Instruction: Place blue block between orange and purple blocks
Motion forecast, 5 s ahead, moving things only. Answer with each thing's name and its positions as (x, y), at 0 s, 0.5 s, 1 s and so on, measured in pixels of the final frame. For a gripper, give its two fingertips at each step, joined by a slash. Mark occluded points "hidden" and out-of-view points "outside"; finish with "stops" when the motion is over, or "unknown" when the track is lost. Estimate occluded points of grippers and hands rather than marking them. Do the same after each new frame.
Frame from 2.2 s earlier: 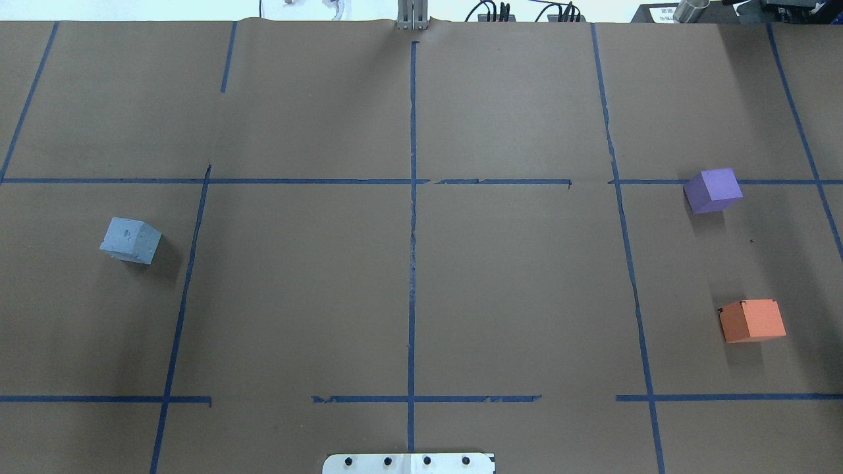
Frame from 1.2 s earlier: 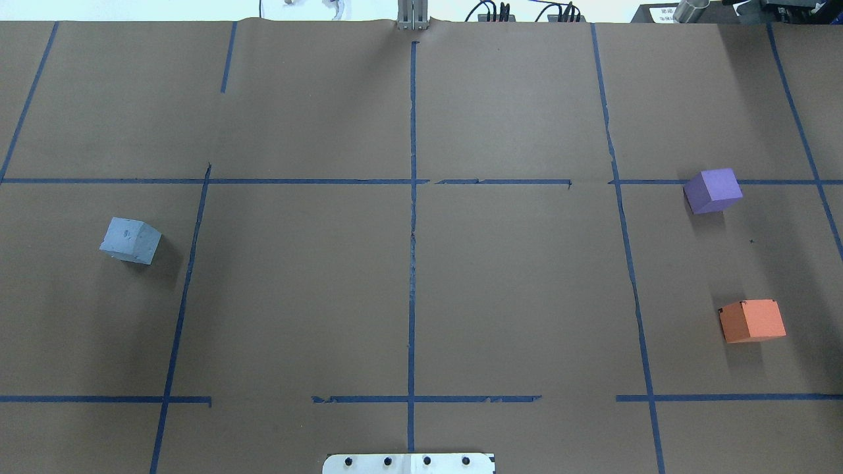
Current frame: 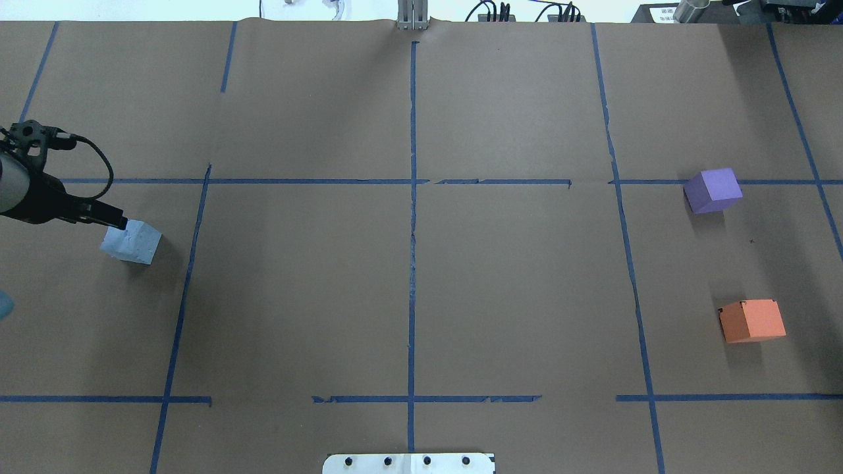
light blue block: (130, 241) (130, 241) (137, 238) (223, 242) (330, 247) (408, 252) (417, 255) stops
robot's left gripper: (78, 217)/(124, 224) (110, 240)/(154, 247) (122, 238)/(157, 245) (192, 209)/(217, 214) (331, 239)/(357, 240) (400, 254)/(427, 253) (389, 245)/(438, 241) (313, 212)/(366, 211) (123, 177)/(176, 190) outside outside
robot's right gripper: outside outside outside outside outside outside outside outside outside (699, 159)/(749, 151) (540, 198)/(594, 190)

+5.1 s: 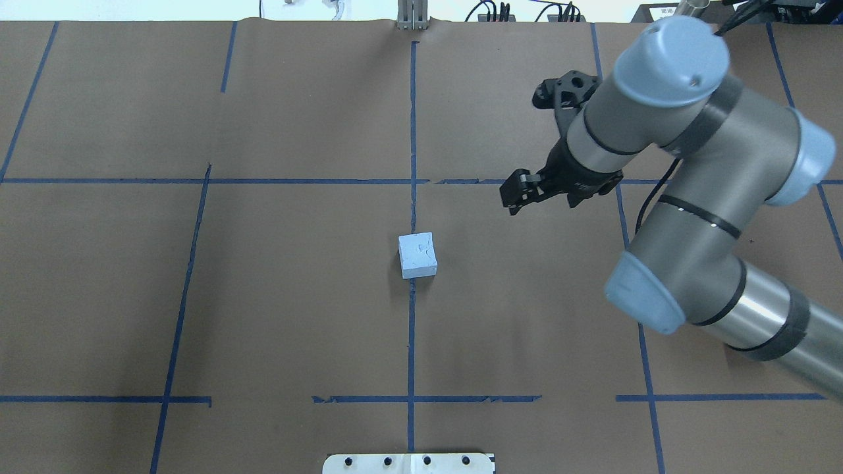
light blue block: (418, 255) (418, 255) (418, 255) (418, 254) (437, 236) (545, 210) (667, 226) (718, 245) (726, 252) stops
robot's right gripper: (511, 209)/(565, 202) (412, 232)/(466, 227) (389, 249)/(438, 243) (393, 257)/(438, 250) (413, 237)/(440, 234) (523, 201)/(549, 201) (661, 221)/(687, 219) (709, 243)/(736, 241) (715, 232)/(763, 229) (793, 201)/outside outside

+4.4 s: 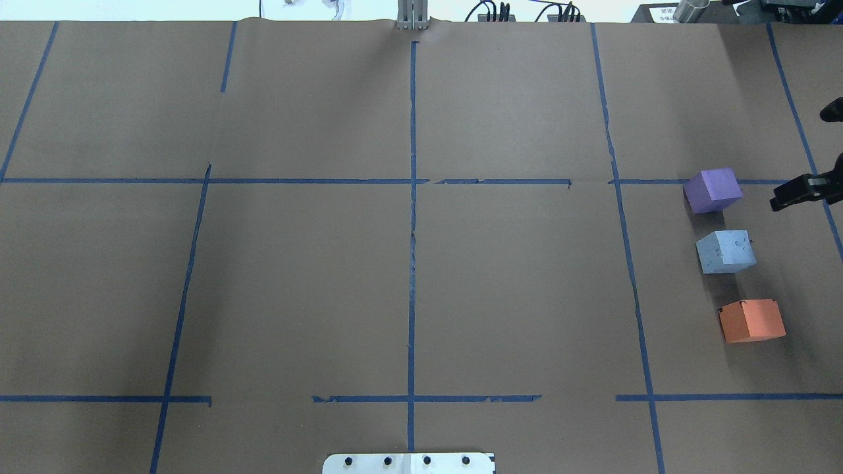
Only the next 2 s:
robot's right gripper: (776, 205)/(826, 198) outside outside stops

